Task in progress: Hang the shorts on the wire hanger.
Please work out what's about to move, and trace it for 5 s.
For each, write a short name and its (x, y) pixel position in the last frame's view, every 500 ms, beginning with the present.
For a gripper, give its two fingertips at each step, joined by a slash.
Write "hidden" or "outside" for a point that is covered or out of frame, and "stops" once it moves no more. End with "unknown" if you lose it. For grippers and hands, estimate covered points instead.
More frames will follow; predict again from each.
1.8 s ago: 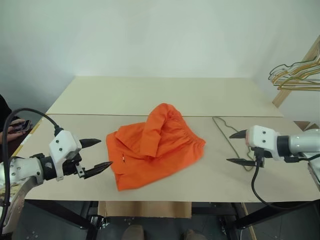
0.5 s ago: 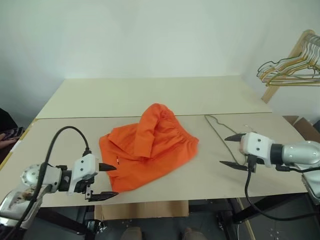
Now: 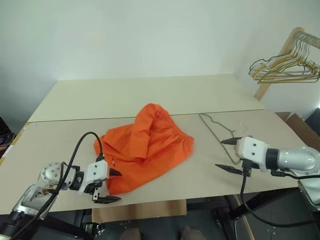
orange shorts: (142, 149) (141, 149) (139, 147) (138, 147) (138, 148) (138, 152) (145, 101) (146, 81) (146, 124) (142, 155) (141, 161)
green wire hanger: (224, 134) (222, 133) (222, 133) (223, 133) (223, 133) (223, 133) (228, 134) (221, 131) (217, 131) (219, 133) (220, 134)
left gripper: (122, 175)/(122, 199) (118, 185)/(119, 188) (111, 181)/(112, 184) (107, 179)/(108, 182) (107, 179)/(108, 182) (101, 183)/(103, 186) (100, 85)/(101, 87) (96, 60)/(97, 62) (95, 142)/(96, 145) (94, 205)/(96, 209) (94, 210)/(94, 225)
right gripper: (220, 143)/(215, 164) (219, 140)/(214, 161) (204, 131)/(202, 150) (185, 136)/(190, 153) (182, 143)/(185, 150) (187, 155)/(188, 159) (196, 83)/(197, 86) (196, 65)/(196, 67) (189, 129)/(189, 132) (190, 164)/(191, 167) (193, 171)/(199, 180)

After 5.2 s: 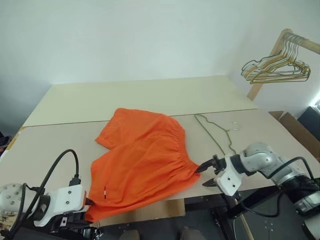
green wire hanger: (220, 134) (221, 133) (220, 132) (215, 129) (182, 110) (151, 97) (148, 98) (146, 98) (129, 90) (133, 89) (135, 88)
left gripper: (95, 203)/(93, 223) (95, 182)/(95, 215) (115, 163)/(116, 194) (129, 147)/(131, 175) (132, 124)/(139, 136) (134, 102)/(145, 101) (139, 100)/(141, 100) (136, 100)/(138, 100) (117, 93)/(119, 95) stops
right gripper: (194, 173)/(202, 185) (204, 156)/(208, 168) (210, 149)/(213, 155) (211, 143)/(213, 145) (189, 133)/(190, 135) (168, 127)/(169, 129) (164, 126)/(164, 128) (167, 127)/(165, 132) (189, 127)/(185, 138) (179, 142)/(182, 152) (170, 148)/(173, 156)

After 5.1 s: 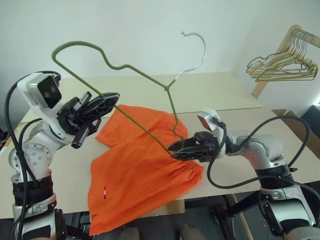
orange shorts: (141, 163) (141, 163) (141, 163) (138, 164) (135, 165) (136, 164) (131, 164) (126, 164) (122, 164) (118, 166) (115, 166)
green wire hanger: (135, 88) (137, 89) (143, 86) (191, 112) (219, 152) (208, 152) (198, 147) (195, 150) (188, 148) (192, 150) (184, 149)
left gripper: (118, 94)/(119, 95) (119, 94)/(121, 95) (129, 112)/(130, 121) (130, 135)/(132, 150) (132, 150)/(135, 171) (131, 154)/(134, 176) (131, 155)/(134, 177) (129, 159)/(132, 181) (129, 159)/(132, 181) (130, 160)/(133, 182) (130, 161)/(133, 183)
right gripper: (167, 149)/(170, 156) (167, 149)/(167, 154) (167, 146)/(168, 148) (205, 161)/(206, 163) (235, 184)/(235, 186) (226, 182)/(226, 184) (216, 174)/(217, 176) (217, 178)/(218, 180) (209, 174)/(210, 176) (215, 178)/(216, 180) (206, 176)/(207, 178)

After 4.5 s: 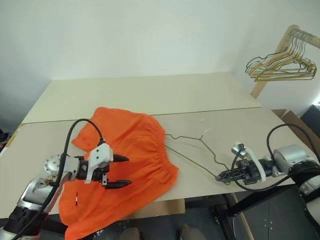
green wire hanger: (192, 150) (184, 149) (176, 146) (181, 139) (184, 141) (186, 143) (191, 143) (190, 146) (186, 150) (178, 145) (171, 139)
left gripper: (130, 160)/(133, 182) (130, 161)/(133, 183) (131, 162)/(134, 185) (131, 164)/(134, 186) (129, 148)/(135, 169) (125, 139)/(134, 158) (122, 144)/(132, 158) (129, 146)/(138, 161) (137, 149)/(145, 165) stops
right gripper: (215, 178)/(216, 180) (206, 176)/(207, 178) (197, 171)/(197, 173) (198, 164)/(199, 166) (201, 167)/(202, 169) (203, 168)/(204, 170) (207, 168)/(207, 170) (208, 171)/(208, 173) (206, 175)/(206, 177) (198, 170)/(199, 172) (191, 163)/(191, 165)

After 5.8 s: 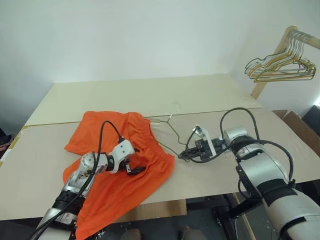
orange shorts: (116, 167) (118, 163) (116, 162) (112, 162) (110, 164) (109, 166) (108, 165) (106, 164) (106, 163) stops
green wire hanger: (160, 131) (160, 122) (158, 118) (152, 115) (149, 116) (146, 118) (142, 114) (138, 109) (142, 104) (139, 102) (138, 102)
left gripper: (139, 151)/(146, 167) (138, 139)/(145, 159) (131, 117)/(136, 139) (125, 98)/(127, 117) (123, 100)/(124, 114) (121, 107)/(123, 115) (117, 108)/(119, 113) (113, 107)/(115, 111) (115, 102)/(118, 106) (114, 101)/(115, 106) (111, 101)/(114, 106)
right gripper: (178, 155)/(178, 157) (176, 148)/(177, 150) (176, 144)/(176, 146) (175, 141)/(175, 142) (173, 140)/(174, 142) (171, 140)/(172, 142) (177, 137)/(175, 142) (189, 135)/(184, 142) (174, 150)/(170, 155) (161, 156)/(157, 160) (156, 155)/(155, 157)

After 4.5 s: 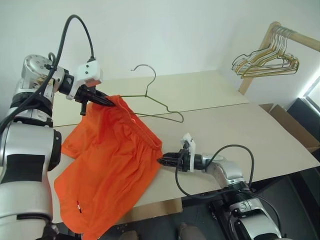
orange shorts: (106, 161) (106, 161) (133, 158) (138, 159) (143, 158) (150, 149) (151, 146) (154, 143) (157, 146) (159, 148) (166, 148)
green wire hanger: (139, 102) (138, 102) (144, 108) (140, 117) (140, 121) (147, 113) (151, 111) (154, 105) (156, 107) (158, 109) (168, 107)
left gripper: (114, 101)/(115, 106) (111, 101)/(114, 106) (117, 105)/(120, 110) (113, 110)/(115, 114) (111, 113)/(112, 118) (118, 110)/(119, 115) (121, 111)/(123, 115) (125, 107)/(127, 111) (126, 108)/(128, 112) (128, 108)/(130, 113) (125, 103)/(128, 118)
right gripper: (161, 156)/(157, 160) (156, 155)/(155, 157) (185, 143)/(185, 145) (191, 140)/(191, 142) (194, 132)/(194, 134) (194, 111)/(193, 115) (187, 105)/(187, 110) (184, 107)/(183, 112) (184, 109)/(182, 115) (184, 112)/(181, 118) (192, 114)/(189, 119)

